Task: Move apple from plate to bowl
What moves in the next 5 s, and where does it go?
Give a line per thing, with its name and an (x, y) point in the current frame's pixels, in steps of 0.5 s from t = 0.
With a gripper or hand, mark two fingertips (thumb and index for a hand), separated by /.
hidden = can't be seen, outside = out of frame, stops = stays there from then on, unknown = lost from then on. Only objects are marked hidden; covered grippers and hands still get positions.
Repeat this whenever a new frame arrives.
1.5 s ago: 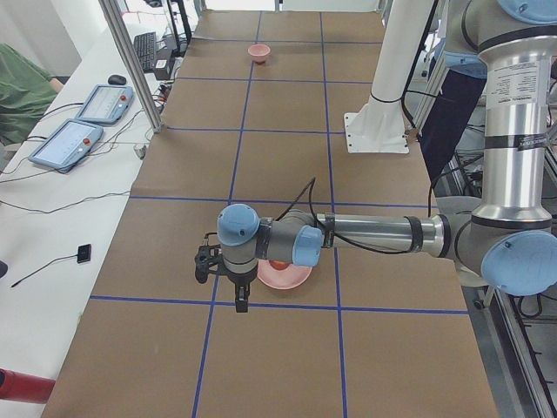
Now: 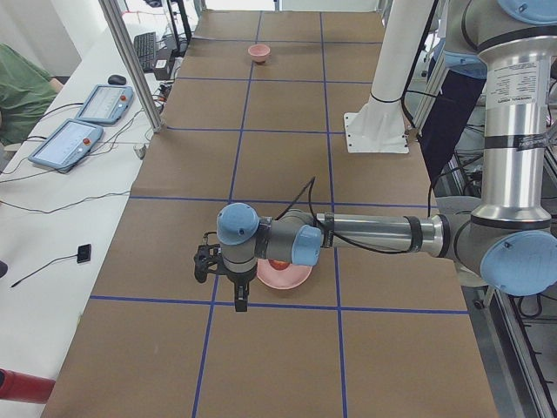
small pink bowl: (259, 53) (259, 53) (259, 53) (259, 53) (259, 53) (257, 52) (254, 50) (251, 48) (247, 53) (243, 60) (244, 66)
robot's left gripper: (242, 306)/(244, 275) (230, 298)/(235, 267) (225, 307)/(231, 277) (220, 304)/(225, 273) (219, 303)/(224, 272) (218, 301)/(224, 271) (219, 301)/(224, 270) (220, 295)/(225, 265) (229, 276)/(231, 248) (262, 268)/(262, 242) (272, 264)/(271, 239)
robot's right gripper: (277, 3)/outside (271, 5)/outside (265, 20)/(264, 15) (261, 37)/(259, 32) (264, 47)/(262, 42) (265, 50)/(264, 44) (265, 49)/(264, 48) (257, 45)/(257, 45) (249, 45)/(249, 44) (247, 55)/(247, 55) (247, 62)/(247, 62)

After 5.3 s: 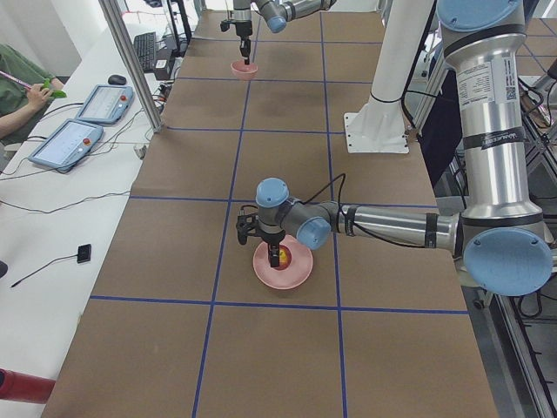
red-yellow apple: (279, 258) (279, 258) (279, 258) (280, 254) (282, 236) (280, 213) (277, 193) (275, 177) (272, 161) (267, 146) (262, 132)
small pink bowl: (245, 71) (246, 75) (247, 79) (247, 82) (248, 86) (249, 103) (249, 115) (250, 118) (251, 122) stops
robot's left gripper: (274, 265)/(273, 241) (278, 267)/(277, 244) (279, 272)/(279, 249) (281, 271)/(280, 249) (283, 245)/(282, 226) (281, 213)/(280, 195) (279, 208)/(277, 190) (275, 199)/(273, 182) (270, 179)/(268, 163) (274, 142)/(270, 128) (265, 117)/(261, 105)
robot's right gripper: (248, 65)/(249, 65) (250, 71)/(250, 71) (250, 73)/(250, 73) (251, 75)/(251, 75) (252, 81)/(253, 81) (253, 98)/(253, 97) (252, 109)/(252, 108) (254, 114)/(254, 113) (250, 113)/(251, 108) (236, 90)/(239, 83) (238, 72)/(241, 64)

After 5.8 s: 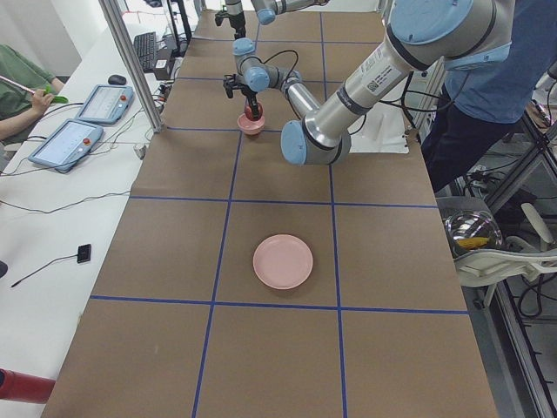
human hand: (45, 91)/(54, 95) (45, 90)/(53, 95) (44, 90)/(53, 95) (44, 90)/(53, 95) (44, 91)/(53, 95) (44, 90)/(53, 95) (44, 89)/(52, 94) (43, 88)/(52, 94) (40, 87)/(49, 92) (37, 85)/(46, 91) (35, 84)/(44, 90)
robot's left gripper: (256, 119)/(253, 108) (257, 124)/(253, 113) (255, 127)/(251, 115) (250, 126)/(246, 112) (244, 144)/(245, 128) (232, 193)/(234, 174) (215, 255)/(222, 230) (213, 315)/(223, 284) (224, 308)/(232, 276) (229, 304)/(236, 273) (229, 304)/(236, 272)
robot's right gripper: (244, 54)/(246, 46) (246, 48)/(247, 39) (249, 47)/(250, 38) (252, 37)/(254, 28) (261, 22)/(262, 13) (268, 15)/(269, 7) (269, 15)/(270, 7) (274, 12)/(275, 3) stops

